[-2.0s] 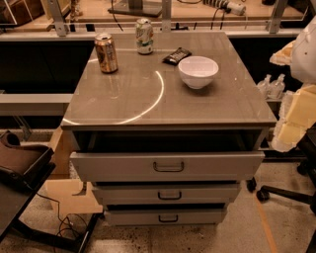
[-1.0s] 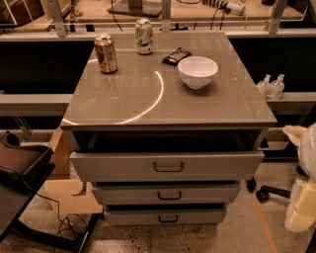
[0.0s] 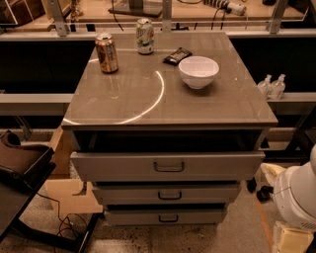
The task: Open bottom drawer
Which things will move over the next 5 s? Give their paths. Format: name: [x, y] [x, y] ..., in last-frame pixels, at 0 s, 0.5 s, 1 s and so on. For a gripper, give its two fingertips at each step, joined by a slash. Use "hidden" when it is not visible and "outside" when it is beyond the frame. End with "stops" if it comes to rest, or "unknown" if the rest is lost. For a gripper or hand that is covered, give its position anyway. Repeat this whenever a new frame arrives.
robot gripper with yellow fingers: [262, 167]/[276, 251] [239, 173]/[248, 251] [215, 179]/[219, 250] [198, 186]/[199, 250] [193, 195]/[197, 251] [193, 194]/[196, 251] [196, 200]/[197, 251] [196, 212]/[198, 251] [194, 219]/[196, 251] [192, 221]/[193, 251] [192, 221]/[193, 251]

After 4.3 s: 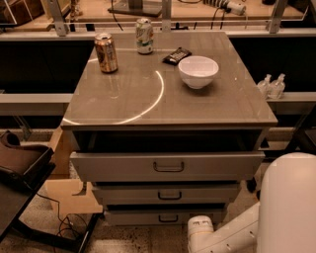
robot gripper with yellow fingers: [192, 221]/[194, 251] [192, 221]/[193, 251] [193, 221]/[193, 251] [192, 220]/[191, 251] [191, 219]/[191, 251] [188, 219]/[189, 251] [185, 219]/[187, 251] [181, 217]/[184, 251] [177, 216]/[182, 251] [174, 215]/[180, 251] [171, 213]/[178, 251]

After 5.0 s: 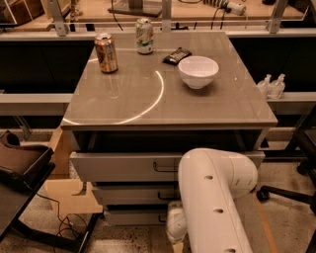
gray drawer with black handle: [165, 216] [165, 218] [165, 220] [165, 222] [165, 222] [165, 223] [166, 223] [166, 223] [165, 224] [165, 225] [165, 227]
robot gripper with yellow fingers: [171, 213]/[178, 251] [172, 218]/[176, 244] [172, 222]/[175, 237] [173, 225]/[174, 233] [173, 226]/[175, 233] [174, 227]/[175, 234] [174, 228]/[176, 235] [174, 229]/[176, 236] [174, 230]/[176, 237] [174, 232]/[176, 239] [174, 236]/[176, 243]

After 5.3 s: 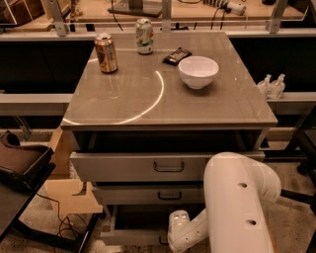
robot gripper with yellow fingers: [174, 236]/[176, 243] [174, 241]/[176, 248] [174, 241]/[175, 248] [175, 244]/[176, 251] [175, 245]/[177, 251] [176, 246]/[177, 251] [179, 250]/[180, 251] [190, 245]/[192, 251] [194, 239]/[196, 245] [197, 233]/[200, 240] [196, 229]/[198, 235]

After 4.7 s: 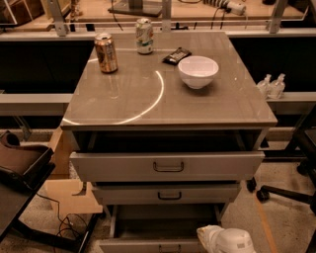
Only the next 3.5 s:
gray drawer with black handle: [166, 232] [166, 232] [166, 232] [166, 232] [166, 232] [166, 234] [166, 239] [166, 243]
robot gripper with yellow fingers: [198, 231]/[201, 238] [194, 228]/[196, 234] [190, 225]/[191, 230] [189, 227]/[191, 232] [189, 228]/[191, 234] [190, 232]/[192, 237] [193, 238]/[195, 244] [195, 243]/[197, 248]

